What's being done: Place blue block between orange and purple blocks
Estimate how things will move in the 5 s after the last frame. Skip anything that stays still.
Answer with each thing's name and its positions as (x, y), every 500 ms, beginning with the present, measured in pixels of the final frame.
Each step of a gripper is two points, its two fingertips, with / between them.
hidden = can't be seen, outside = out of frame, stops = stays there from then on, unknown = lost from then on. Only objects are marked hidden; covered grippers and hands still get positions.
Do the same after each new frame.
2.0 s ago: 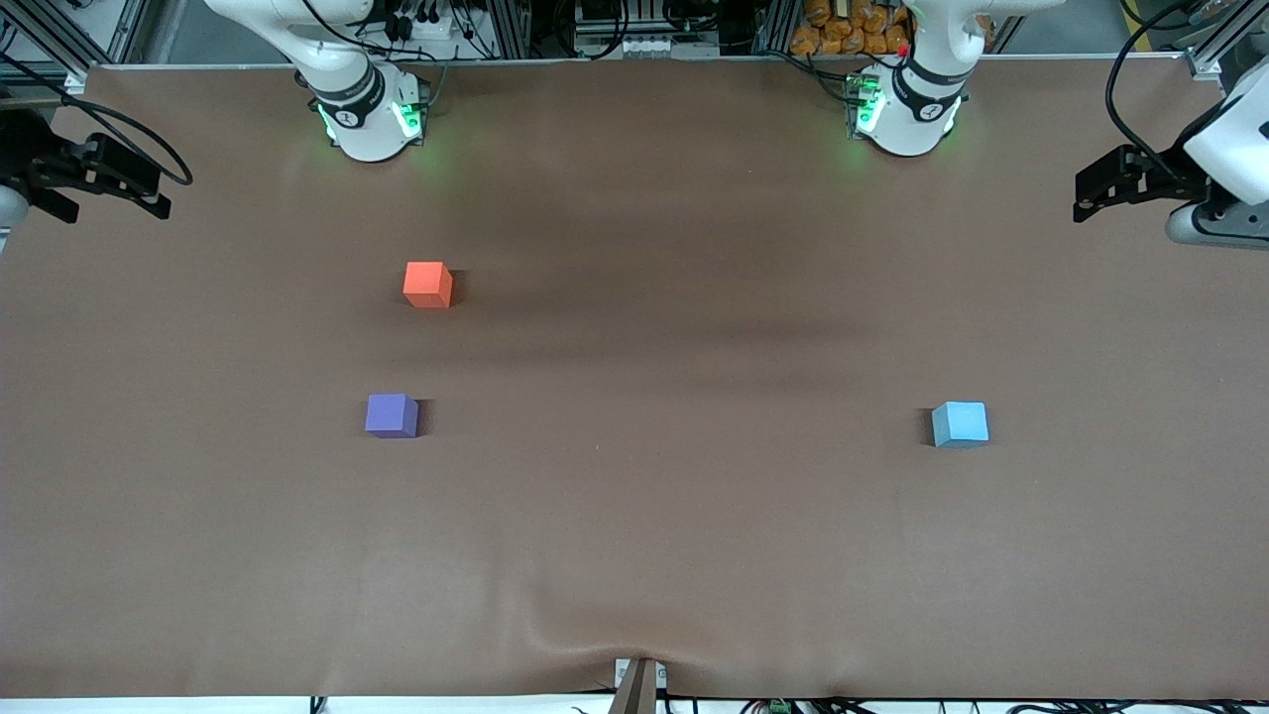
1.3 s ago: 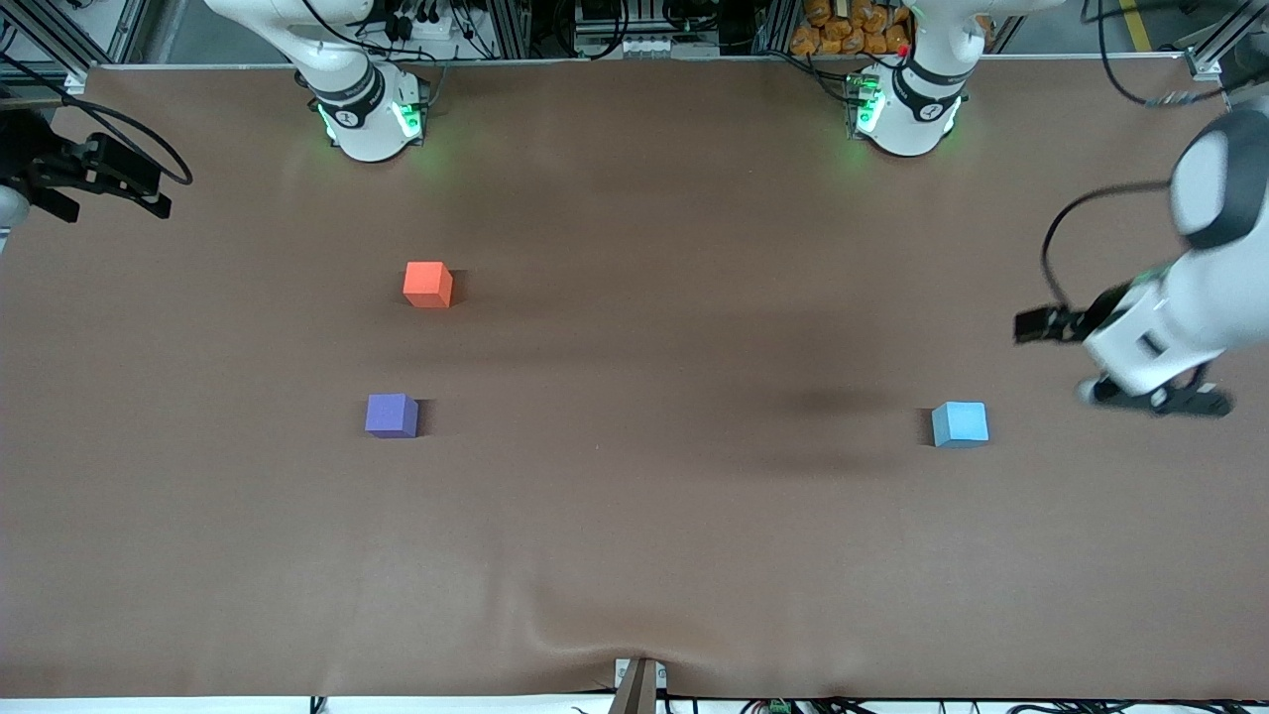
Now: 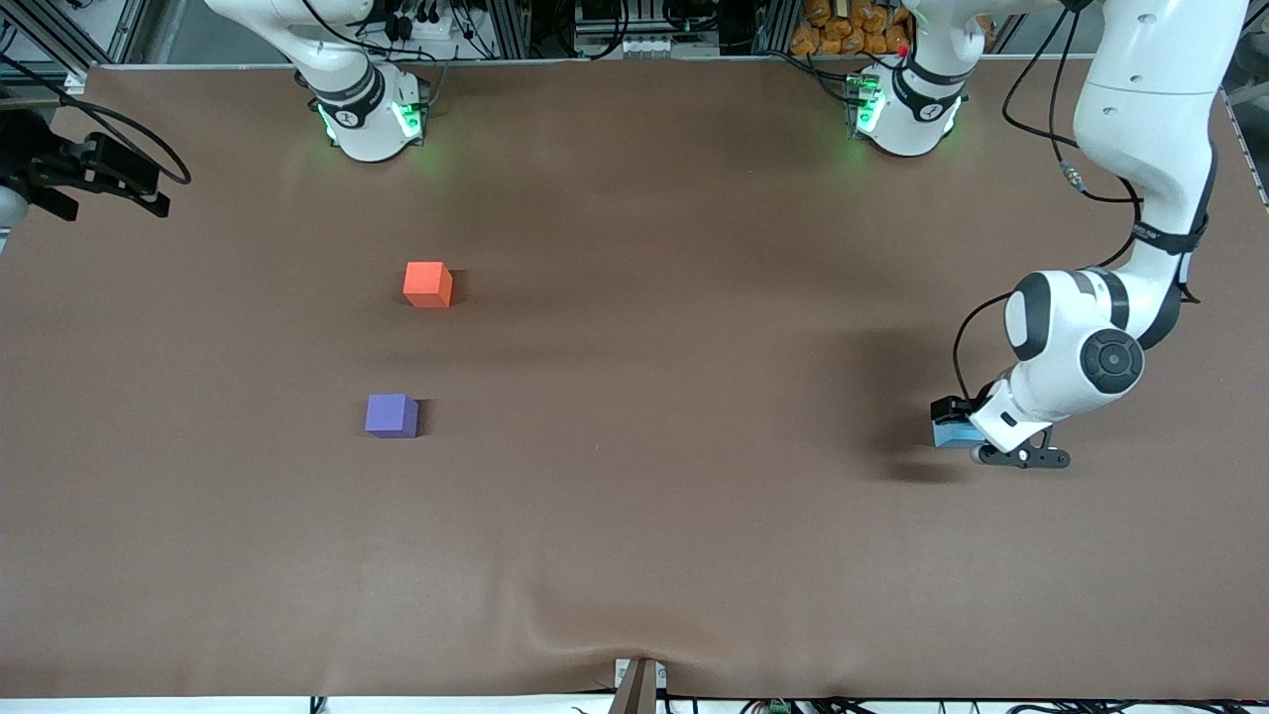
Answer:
light blue block: (960, 424) (960, 424) (970, 435) (979, 418) (817, 369) hidden hidden hidden hidden hidden (605, 355)
robot's left gripper: (939, 421)/(992, 424) (932, 425)/(983, 429) (954, 446)/(989, 449) (965, 425)/(1005, 425) (775, 363)/(811, 361) (632, 315)/(665, 312) (594, 316)/(624, 314) (590, 340)/(620, 339) (568, 341)/(621, 343) (595, 341)/(657, 338) (748, 363)/(821, 355)
robot's right gripper: (79, 212)/(164, 209) (79, 212)/(164, 209) (82, 212)/(166, 208) (84, 211)/(168, 207) (76, 210)/(159, 207) (76, 210)/(159, 207) (77, 210)/(160, 207) (80, 209)/(162, 206) (77, 209)/(159, 206) (97, 227)/(175, 224) (173, 285)/(241, 281)

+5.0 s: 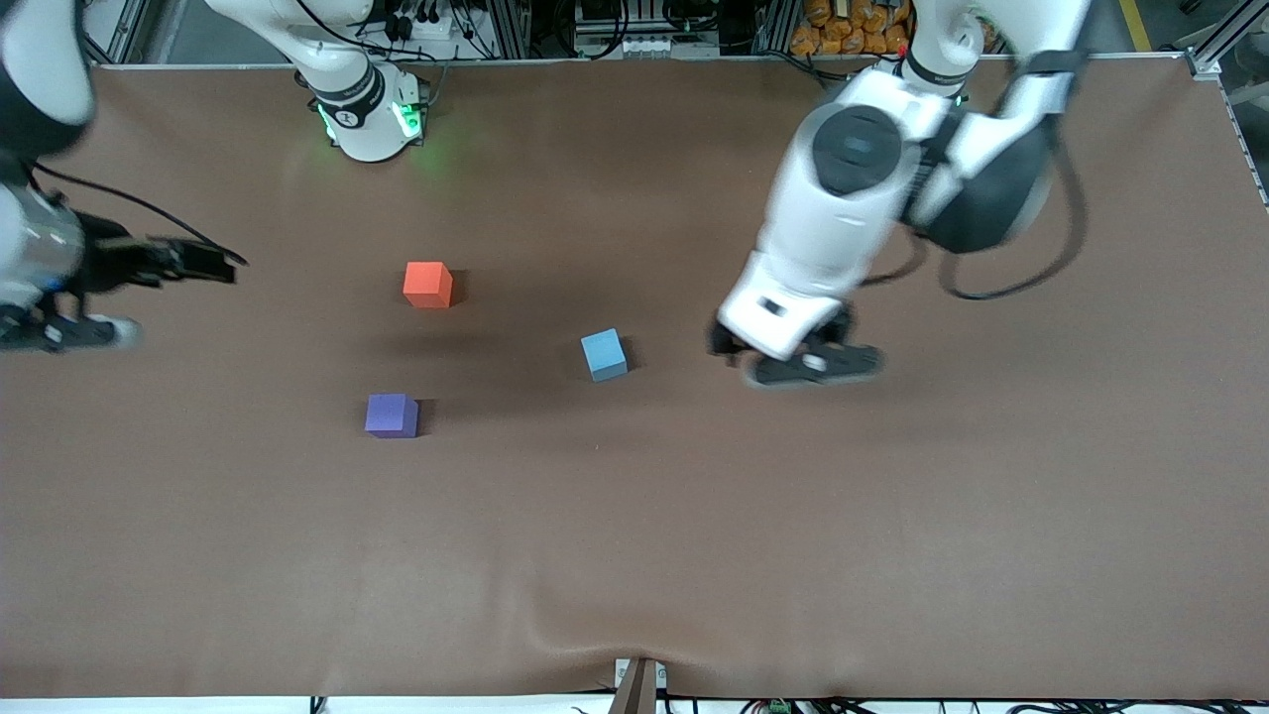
light blue block: (605, 355) (605, 355) (605, 355) hidden hidden hidden hidden (496, 351) (420, 343) (385, 343) (398, 346)
robot's left gripper: (736, 360)/(808, 353) (923, 391)/(996, 383) (1024, 385)/(1095, 386) (981, 365)/(1048, 368) (1018, 345)/(1094, 346) (1075, 278)/(1162, 275) (1109, 199)/(1205, 194) (1112, 202)/(1207, 197) (1108, 202)/(1202, 198) (1068, 209)/(1158, 211) (1082, 209)/(1171, 215)
robot's right gripper: (165, 281)/(234, 276) (330, 362)/(392, 346) (483, 378)/(539, 364) (557, 369)/(609, 352) (575, 360)/(624, 341) (582, 354)/(630, 335) (592, 352)/(626, 339) (540, 355)/(574, 347) (376, 320)/(408, 321) (369, 333)/(397, 335) (380, 335)/(407, 337)

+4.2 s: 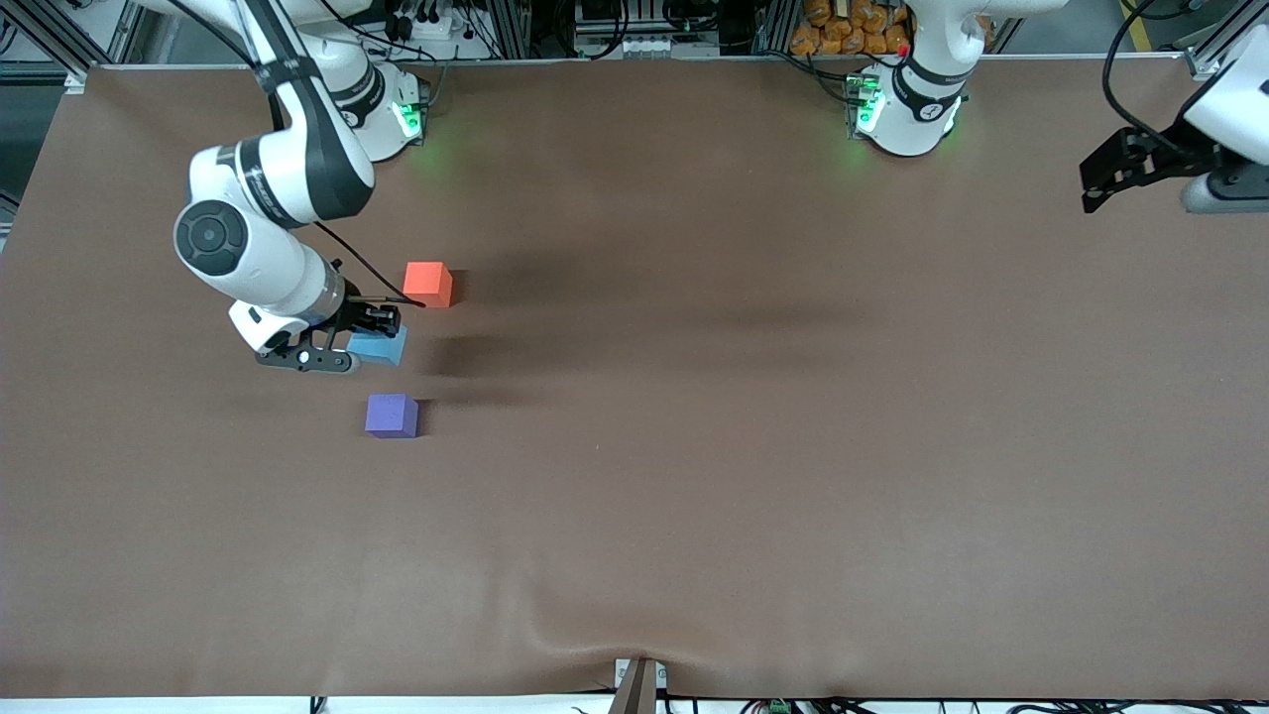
light blue block: (379, 341) (391, 345) (405, 347) stops
robot's left gripper: (1089, 206)/(1183, 205) (1072, 208)/(1162, 212) (1099, 218)/(1187, 222) (1100, 229)/(1186, 225) (1094, 236)/(1179, 232) (1060, 246)/(1143, 246) (1070, 248)/(1154, 247) (1097, 250)/(1181, 245) stops
robot's right gripper: (361, 328)/(390, 331) (375, 334)/(402, 336) (385, 335)/(411, 336) (402, 336)/(428, 336) (400, 335)/(426, 336) (390, 338)/(424, 339) (344, 345)/(401, 348) (217, 346)/(285, 353) (104, 294)/(184, 295) (94, 233)/(178, 231) (74, 237)/(160, 231)

